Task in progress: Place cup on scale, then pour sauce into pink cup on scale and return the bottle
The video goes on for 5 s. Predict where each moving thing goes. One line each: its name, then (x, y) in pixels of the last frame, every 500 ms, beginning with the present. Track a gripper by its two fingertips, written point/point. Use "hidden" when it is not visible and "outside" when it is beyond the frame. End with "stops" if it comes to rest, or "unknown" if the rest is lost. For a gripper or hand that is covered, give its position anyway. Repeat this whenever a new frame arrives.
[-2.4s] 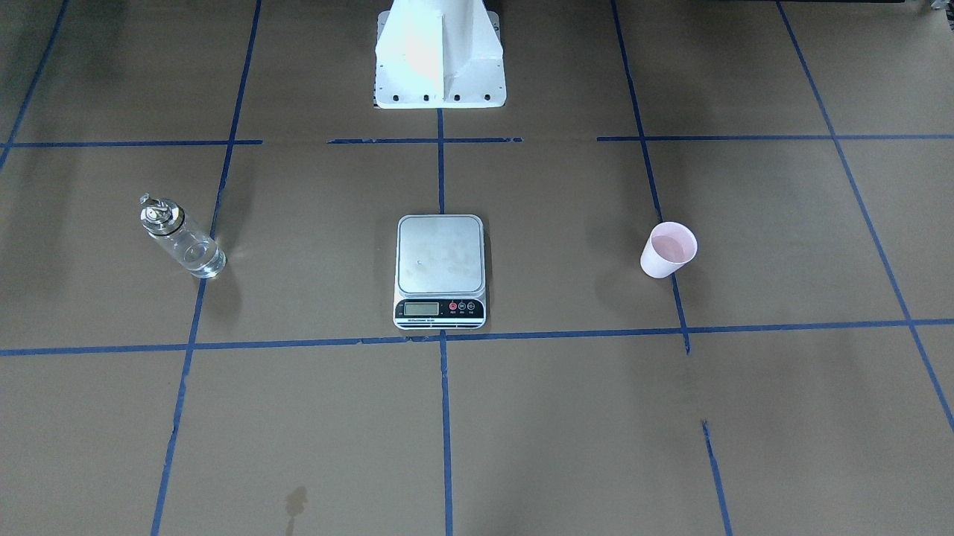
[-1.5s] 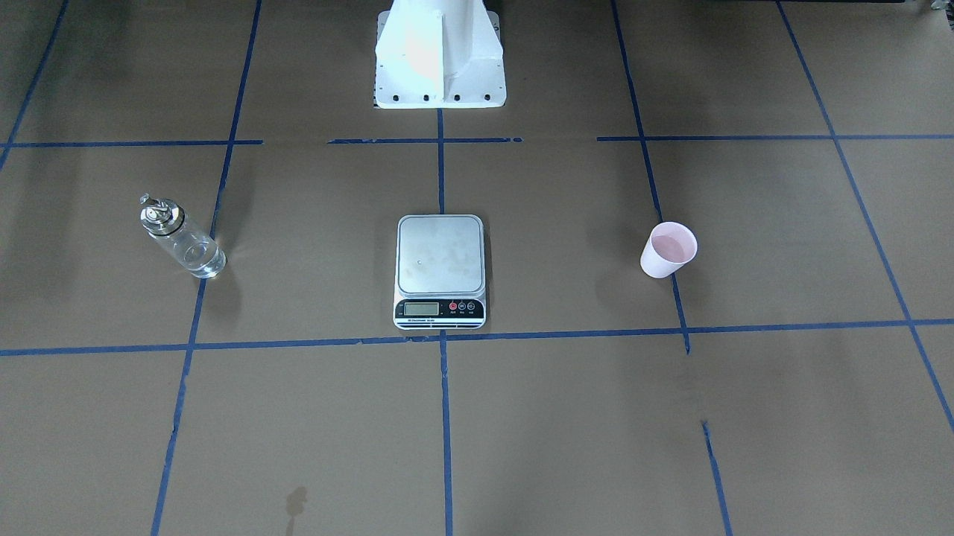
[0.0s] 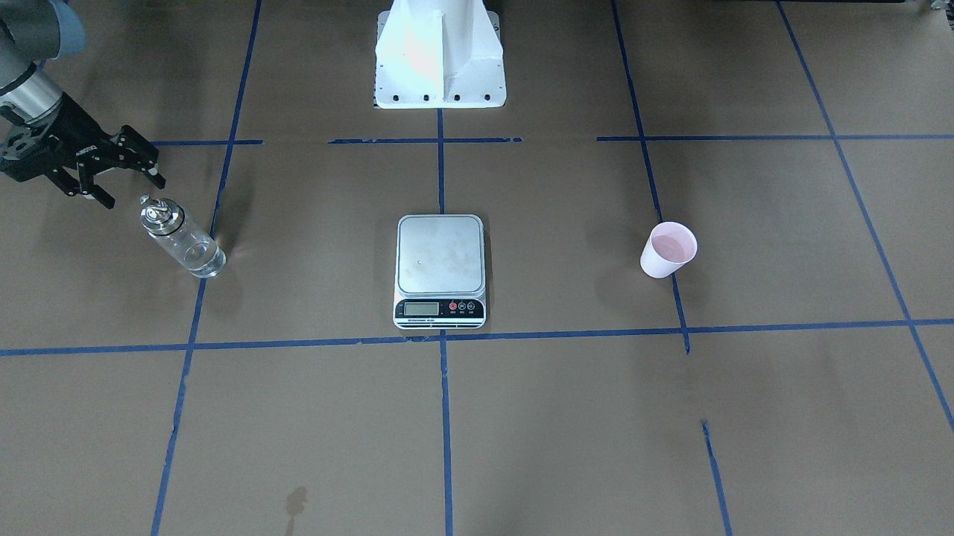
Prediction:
pink cup: (668, 249) (668, 249) (668, 249) (668, 249) (668, 249) (668, 249) (668, 249) (656, 244) (610, 236) (532, 228) (491, 232)
robot's left gripper: outside outside/(950, 190) (904, 228)/(852, 209) (782, 229)/(732, 212) (732, 242)/(682, 230) (717, 253)/(671, 244) (702, 254)/(677, 250) (679, 249)/(678, 249) (632, 237)/(631, 237) (554, 225)/(552, 225) (502, 224)/(500, 224)
robot's right gripper: (143, 189)/(94, 208) (164, 185)/(117, 205) (151, 184)/(103, 202) (139, 189)/(89, 206) (132, 191)/(81, 207) stops

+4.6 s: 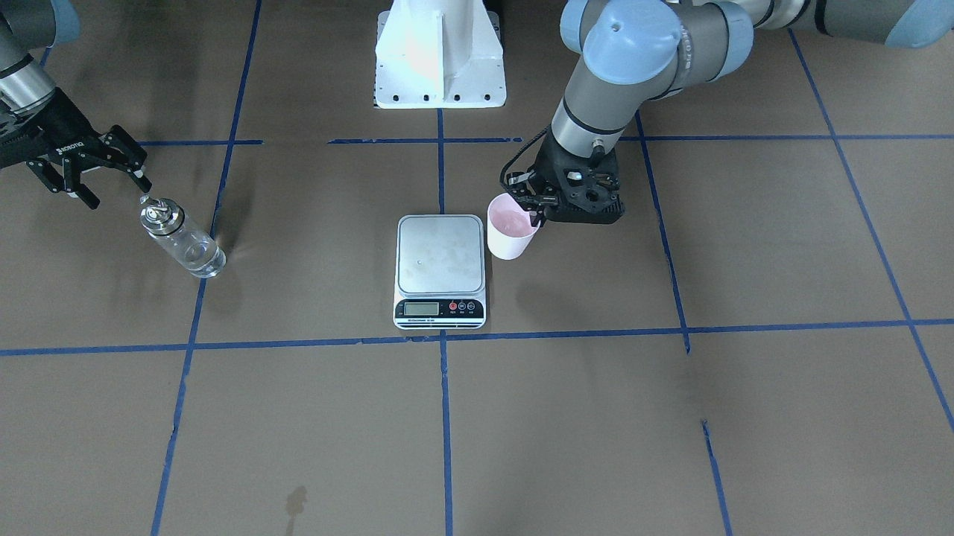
pink cup: (510, 226) (484, 234) (459, 242) (445, 245) stops
robot's left gripper: (537, 226)/(535, 226) (487, 227)/(485, 227) (464, 242)/(463, 242) (462, 240)/(460, 241) (461, 240)/(459, 240) (461, 240)/(459, 240) (459, 239)/(458, 239) (462, 237)/(446, 237) (473, 219)/(435, 216) (535, 213)/(495, 207) (556, 222)/(518, 217)
robot's right gripper: (131, 193)/(81, 209) (131, 194)/(80, 210) (131, 193)/(80, 209) (132, 193)/(81, 209) (131, 193)/(81, 209) (131, 192)/(81, 209) (131, 193)/(81, 209) (131, 193)/(80, 209) (134, 195)/(83, 211) (170, 191)/(122, 210) (183, 186)/(132, 206)

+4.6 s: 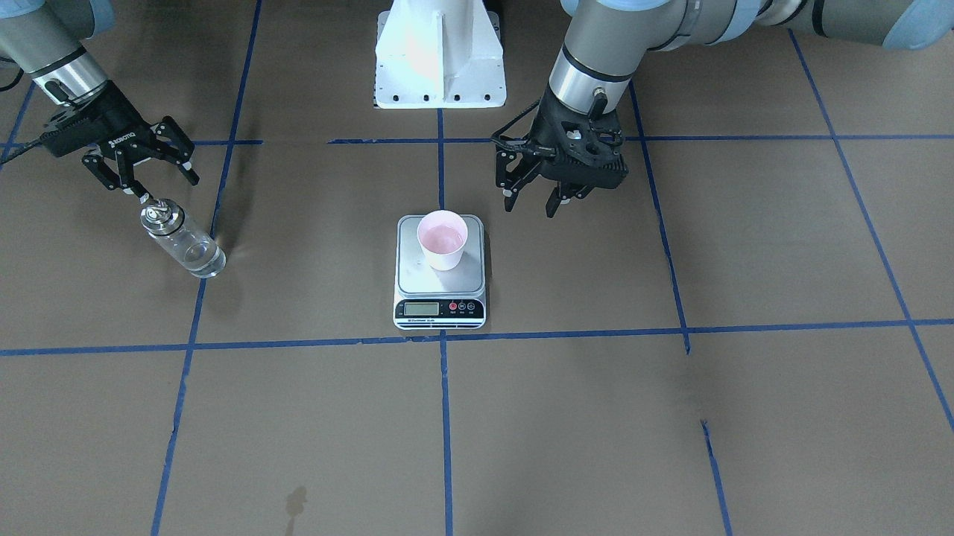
robot's left gripper: (542, 216)/(503, 210) (563, 224)/(525, 219) (577, 223)/(539, 219) (584, 221)/(546, 217) stops
robot's right gripper: (181, 186)/(135, 206) (185, 189)/(132, 208) (189, 196)/(133, 212) (187, 200)/(129, 214) (194, 211)/(137, 224) (192, 218)/(135, 228) (206, 225)/(150, 235) (209, 232)/(154, 240) (208, 234)/(152, 242) (200, 239)/(143, 247) (202, 243)/(146, 251)

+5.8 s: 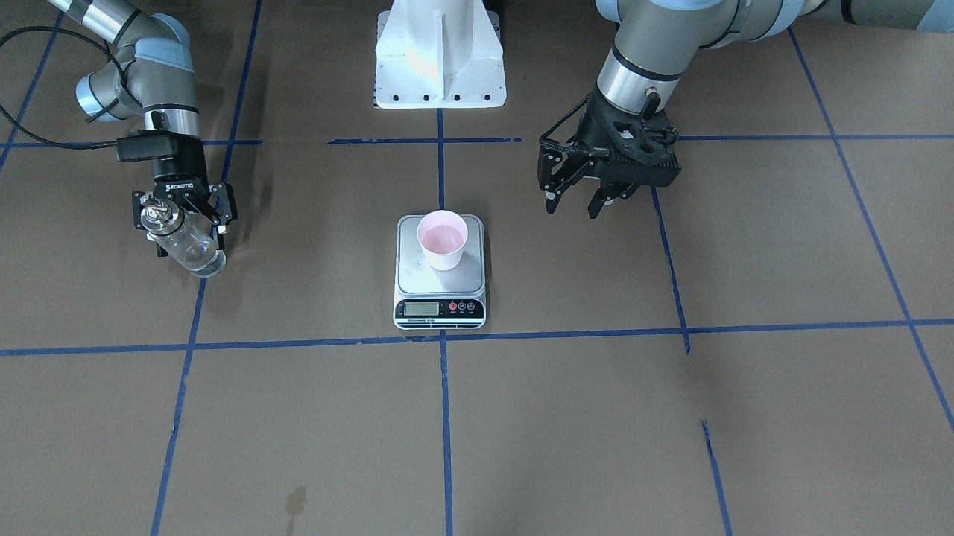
clear glass bottle with metal spout: (183, 238) (204, 234) (225, 231) (246, 227) (281, 221) (318, 215) (334, 215) (338, 217) stops
robot's left gripper: (586, 218)/(547, 214) (585, 215)/(545, 211) (584, 208)/(543, 203) (606, 203)/(565, 197) (649, 208)/(608, 202) (672, 212)/(630, 206) (671, 210)/(628, 204) (669, 208)/(626, 201) (669, 206)/(625, 199) (666, 200)/(622, 192) (666, 195)/(622, 187)
robot's right gripper: (205, 255)/(150, 261) (200, 261)/(158, 266) (202, 255)/(160, 261) (251, 253)/(205, 257) (326, 254)/(282, 250) (320, 242)/(287, 233) (316, 232)/(294, 222) (317, 238)/(302, 228) (317, 243)/(306, 233) (307, 242)/(301, 231) (308, 246)/(305, 235)

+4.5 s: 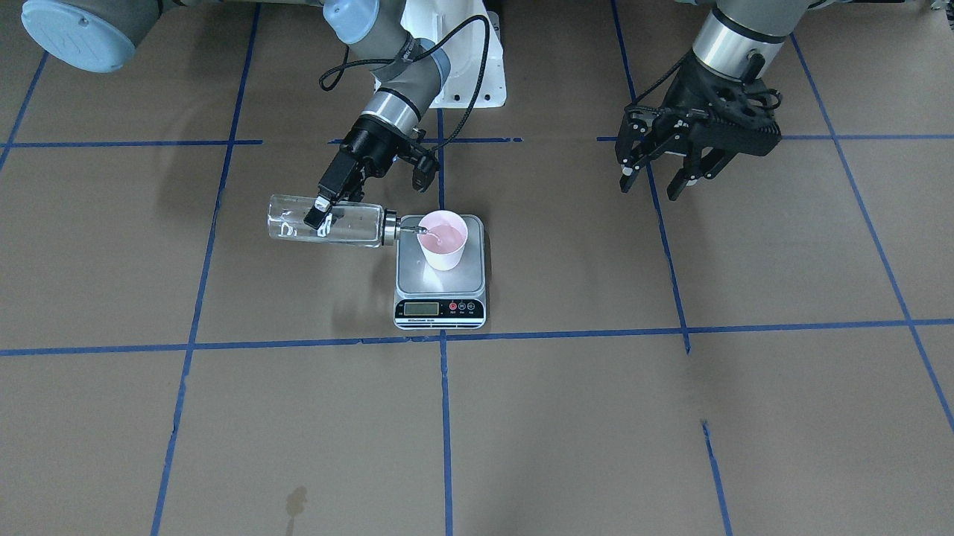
clear glass bottle with metal spout: (334, 222) (334, 224) (335, 226) (335, 228) (320, 226) (304, 224) (284, 224) (235, 249) (199, 265) (182, 267) (171, 268)
robot's right gripper: (307, 242)/(301, 231) (308, 246)/(305, 235) (307, 247)/(306, 236) (306, 248)/(305, 236) (302, 243)/(290, 228) (304, 250)/(275, 237) (282, 249)/(239, 243) (232, 273)/(183, 272) (218, 292)/(175, 294) (189, 295)/(147, 296) (191, 294)/(148, 294)

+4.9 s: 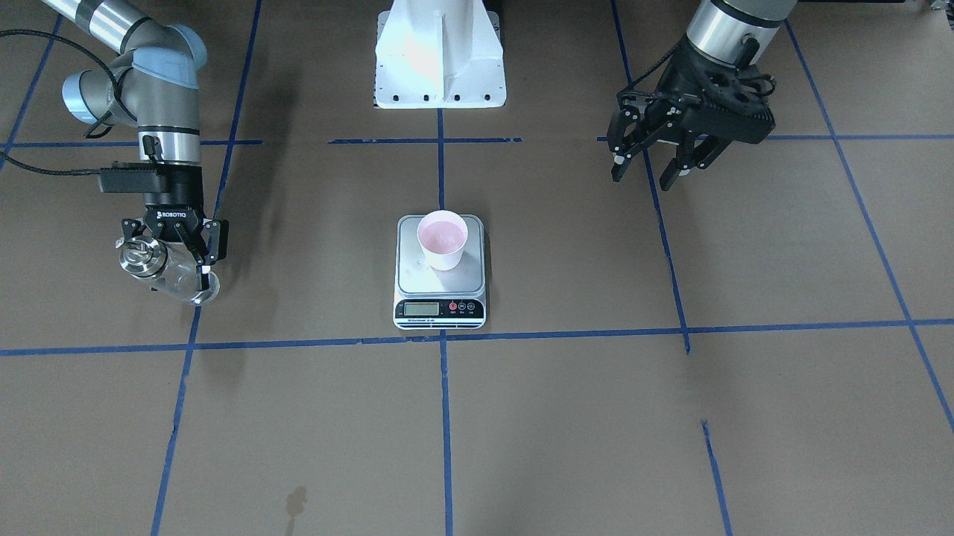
clear glass bottle with metal spout: (168, 270) (186, 258) (190, 256) stops
robot's left gripper: (659, 189)/(614, 181) (659, 190)/(615, 181) (659, 189)/(615, 181) (659, 189)/(614, 181) (660, 187)/(615, 178) (660, 186)/(615, 177) (660, 186)/(615, 178) (662, 188)/(617, 181) (678, 196)/(633, 188) (786, 214)/(737, 205) outside/(931, 234)
robot's right gripper: (189, 296)/(146, 295) (203, 285)/(160, 285) (208, 282)/(166, 283) (208, 283)/(167, 283) (216, 277)/(163, 277) (230, 260)/(173, 262) (216, 229)/(159, 232) (188, 216)/(130, 219) (114, 221)/(52, 229) outside outside

